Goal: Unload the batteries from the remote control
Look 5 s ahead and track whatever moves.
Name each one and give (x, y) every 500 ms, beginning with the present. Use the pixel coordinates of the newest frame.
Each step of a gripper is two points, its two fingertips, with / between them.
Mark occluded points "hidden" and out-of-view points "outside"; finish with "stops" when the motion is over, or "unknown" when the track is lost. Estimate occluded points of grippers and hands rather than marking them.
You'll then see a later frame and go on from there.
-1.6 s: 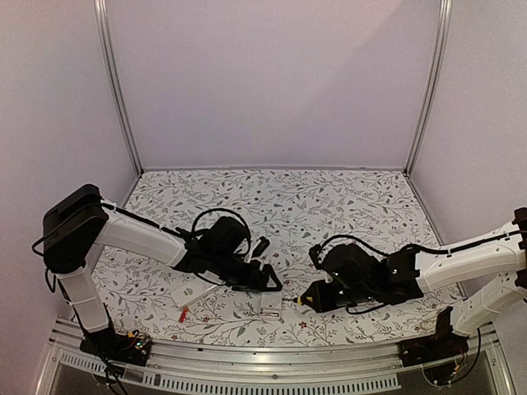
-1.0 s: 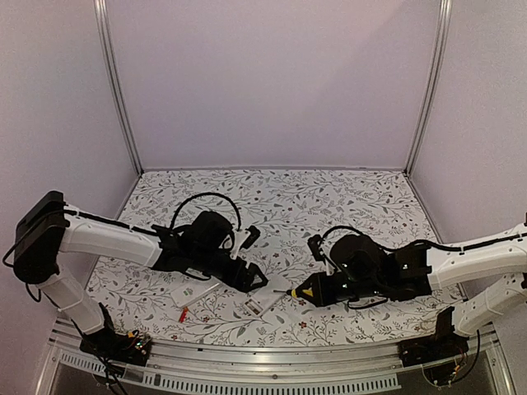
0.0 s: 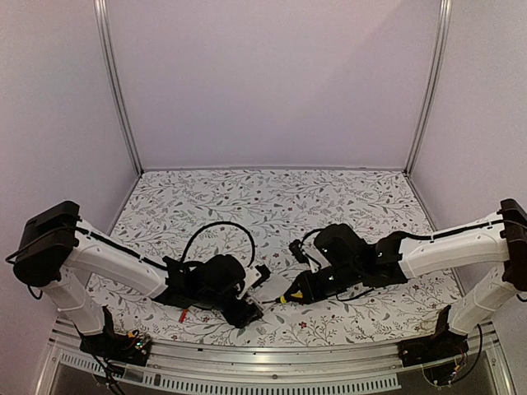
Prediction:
yellow screwdriver: (286, 299) (284, 300) (282, 302) (284, 302) (280, 294) (299, 278) (326, 263) (328, 274) (324, 292) (324, 298) (324, 298)
white remote control with green label: hidden hidden hidden hidden hidden hidden (196, 290) (196, 290) (196, 291) (202, 288) (237, 252)
red battery: (183, 314) (183, 314) (183, 314) (183, 314) (183, 314) (183, 314) (183, 314) (183, 314) (186, 318) (192, 326) (196, 337)
robot's left gripper: (246, 298)/(262, 316) (250, 300)/(261, 314) (251, 300)/(261, 315) (252, 301)/(262, 315) (252, 301)/(262, 315) (250, 284)/(266, 305) (233, 235)/(254, 246) (199, 267)/(223, 273) (190, 282)/(216, 293) (196, 282)/(211, 290) (241, 238)/(254, 251)
robot's right gripper: (286, 296)/(291, 295) (282, 300)/(286, 299) (281, 301)/(284, 301) (281, 303)/(284, 303) (277, 292)/(280, 292) (294, 271)/(298, 271) (327, 262)/(331, 262) (325, 272)/(329, 273) (321, 274)/(334, 276) (318, 270)/(337, 273) (281, 247)/(303, 249)

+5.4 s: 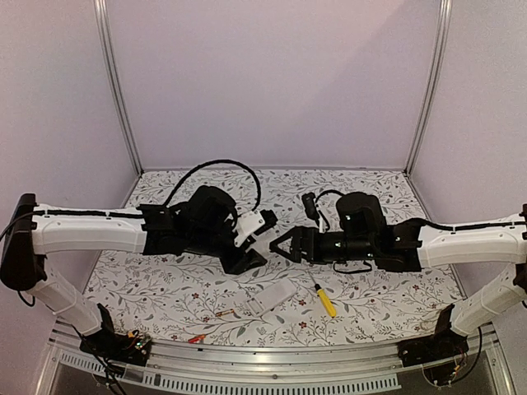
white remote control with green label: (251, 254) (258, 260) (263, 262) (264, 265) (262, 270) (261, 272) stops
robot's left gripper: (256, 245)/(264, 262) (262, 252)/(270, 270) (266, 254)/(273, 272) (272, 253)/(279, 271) (265, 262)/(272, 280) (262, 266)/(269, 283) (262, 266)/(268, 284) stops
robot's right gripper: (270, 247)/(290, 250) (271, 252)/(283, 254) (278, 249)/(282, 251) (289, 249)/(293, 251) (305, 249)/(311, 251) (285, 256)/(300, 259) (277, 265)/(290, 267) (294, 262)/(300, 264) (286, 265)/(294, 267) (284, 272)/(291, 273) (282, 272)/(287, 273)

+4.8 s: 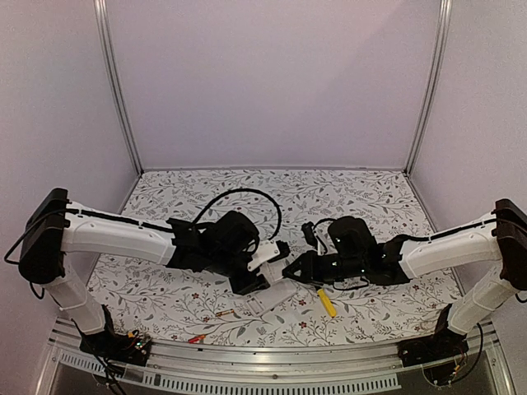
white remote control with green label: (259, 275) (259, 276) (257, 278) (254, 281) (256, 277) (257, 274) (258, 273) (262, 283) (277, 306) (273, 319) (270, 317)
robot's left gripper: (261, 269)/(267, 286) (260, 270)/(266, 287) (257, 273)/(263, 290) (253, 275)/(260, 292) (263, 267)/(269, 285) (257, 266)/(264, 283) (257, 266)/(264, 283) (258, 269)/(265, 286) (280, 297)/(289, 312) (275, 319)/(285, 333) (270, 307)/(278, 322)
robot's right gripper: (283, 272)/(288, 274) (281, 272)/(285, 273) (276, 273)/(279, 273) (274, 276)/(276, 276) (287, 267)/(289, 267) (303, 256)/(304, 257) (304, 258)/(305, 259) (303, 257)/(312, 261) (307, 260)/(321, 264) (308, 258)/(322, 262) (309, 257)/(325, 261)

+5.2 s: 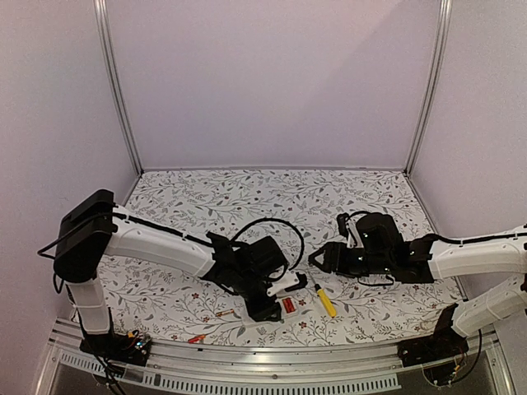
yellow screwdriver: (324, 298) (324, 298) (324, 298) (324, 298) (324, 298) (323, 297) (315, 288) (299, 250) (278, 250) (277, 251) (276, 243)
white remote control with green label: (269, 311) (270, 297) (267, 294) stops
robot's left gripper: (271, 301)/(277, 316) (271, 285)/(277, 305) (267, 247)/(282, 275) (226, 177)/(250, 189) (216, 180)/(239, 188) (216, 181)/(240, 188) (225, 186)/(246, 192) (256, 201)/(263, 212) (266, 214)/(266, 219) (268, 218)/(268, 220) (269, 220)/(269, 220)
robot's right gripper: (310, 257)/(326, 261) (308, 252)/(326, 256) (312, 253)/(335, 256) (318, 282)/(340, 281) (320, 300)/(338, 299) (314, 301)/(327, 299) (313, 290)/(318, 290) (296, 251)/(299, 251) (277, 253)/(278, 252) (276, 255)/(278, 253) (275, 251)/(281, 247)

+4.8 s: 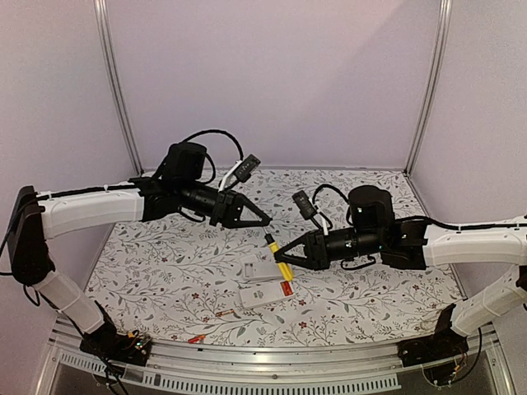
yellow screwdriver: (277, 252) (276, 226) (282, 209) (283, 212) (297, 222) (318, 232) (319, 232) (319, 246) (320, 267) (323, 288) (325, 298)
white remote control with green label: (267, 294) (267, 294) (267, 294) (267, 294) (267, 294) (267, 294) (267, 294) (268, 294) (271, 298) (275, 310) (277, 319)
robot's left gripper: (269, 222)/(269, 222) (259, 199)/(259, 199) (256, 183)/(256, 183) (258, 188)/(258, 188) (248, 223)/(260, 222) (232, 280)/(256, 294) (238, 285)/(259, 305) (245, 291)/(257, 310) (254, 297)/(259, 315) (257, 305)/(258, 324) (258, 310)/(258, 329)
robot's right gripper: (276, 254)/(278, 253) (288, 228)/(298, 223) (283, 220)/(288, 220) (284, 212)/(285, 212) (300, 220)/(303, 220) (319, 230)/(321, 231) (319, 231)/(322, 231) (320, 241)/(323, 241) (321, 269)/(325, 268) (321, 293)/(325, 291) (326, 299)/(329, 296)

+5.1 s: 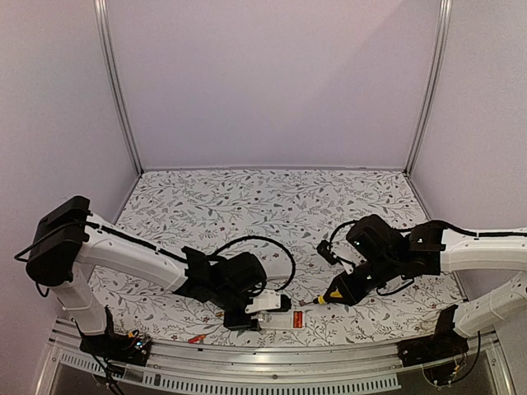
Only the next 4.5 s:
white remote control with green label: (278, 319) (278, 319) (278, 319) (278, 319) (278, 319) (277, 319) (277, 311) (276, 306) stops
robot's left gripper: (258, 310)/(258, 330) (258, 310)/(258, 329) (258, 309)/(258, 329) (258, 309)/(258, 329) (258, 310)/(257, 329) (258, 309)/(258, 328) (255, 295)/(257, 319) (245, 276)/(250, 303) (235, 261)/(245, 287) (252, 259)/(270, 279)
robot's right gripper: (326, 299)/(329, 296) (325, 302)/(329, 300) (327, 303)/(330, 300) (326, 305)/(330, 302) (323, 306)/(327, 303) (318, 306)/(321, 304) (325, 294)/(328, 292) (324, 292)/(328, 289) (324, 297)/(328, 294) (324, 298)/(327, 296)

